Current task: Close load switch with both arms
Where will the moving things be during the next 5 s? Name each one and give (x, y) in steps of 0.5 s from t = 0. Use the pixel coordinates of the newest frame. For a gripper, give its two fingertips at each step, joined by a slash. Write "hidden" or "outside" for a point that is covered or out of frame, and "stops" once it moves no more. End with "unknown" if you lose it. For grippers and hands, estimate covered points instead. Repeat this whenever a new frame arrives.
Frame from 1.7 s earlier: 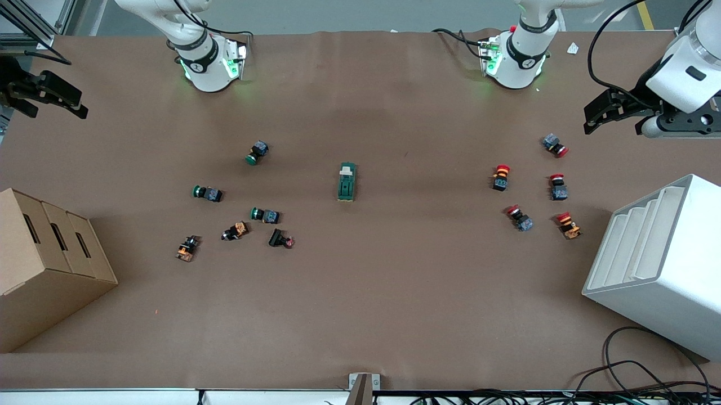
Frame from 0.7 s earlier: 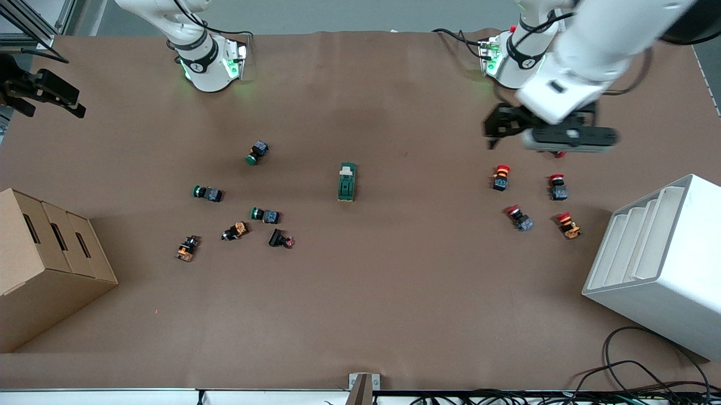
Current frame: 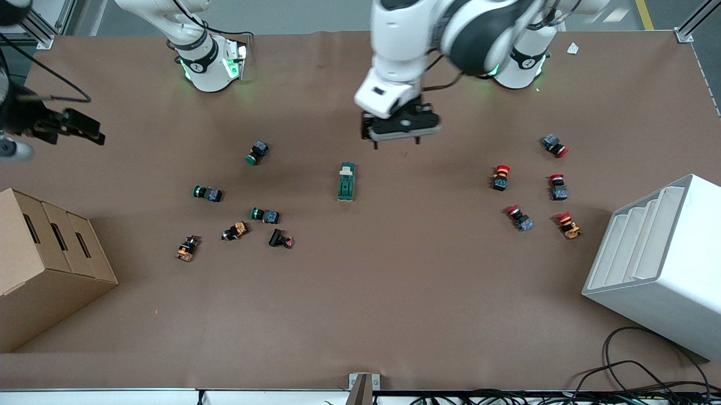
robot's left gripper: (375, 146)/(413, 141) (341, 149)/(372, 142) (332, 151)/(360, 146) (334, 162)/(362, 160) (333, 165)/(360, 167) (335, 171)/(362, 174) stops
robot's right gripper: (60, 141)/(104, 142) (125, 155)/(160, 168) (211, 174)/(239, 194) (273, 174)/(297, 197) (315, 165)/(336, 187) (336, 161)/(357, 180) (340, 163)/(361, 181) (346, 163)/(366, 182) (345, 167)/(364, 187) (346, 174)/(365, 195) (345, 179)/(364, 201)

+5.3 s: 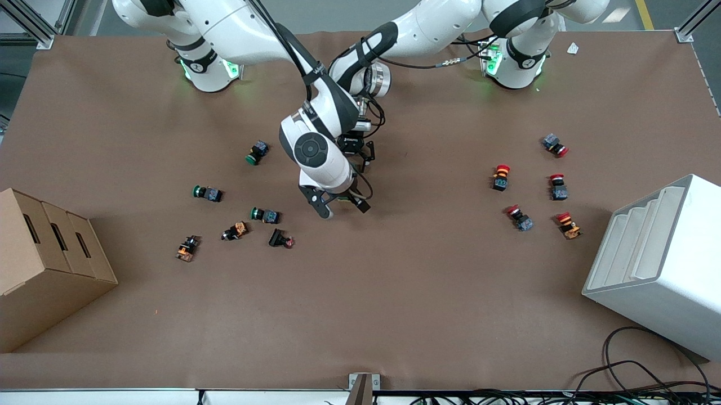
robot's left gripper: (335, 172)/(362, 174) (335, 172)/(362, 174) (335, 172)/(362, 174) (338, 175)/(366, 173) (332, 176)/(362, 171) (359, 189)/(398, 182) (444, 207)/(488, 199) (549, 185)/(597, 181) (595, 155)/(645, 153) (587, 130)/(635, 130) (585, 131)/(633, 130)
robot's right gripper: (346, 185)/(364, 206) (344, 194)/(361, 216) (339, 206)/(358, 226) (275, 231)/(301, 247) (188, 244)/(222, 252) (107, 230)/(145, 231) (71, 229)/(112, 230) (61, 229)/(104, 230) (55, 222)/(99, 223) (44, 211)/(89, 213) (35, 188)/(81, 189)

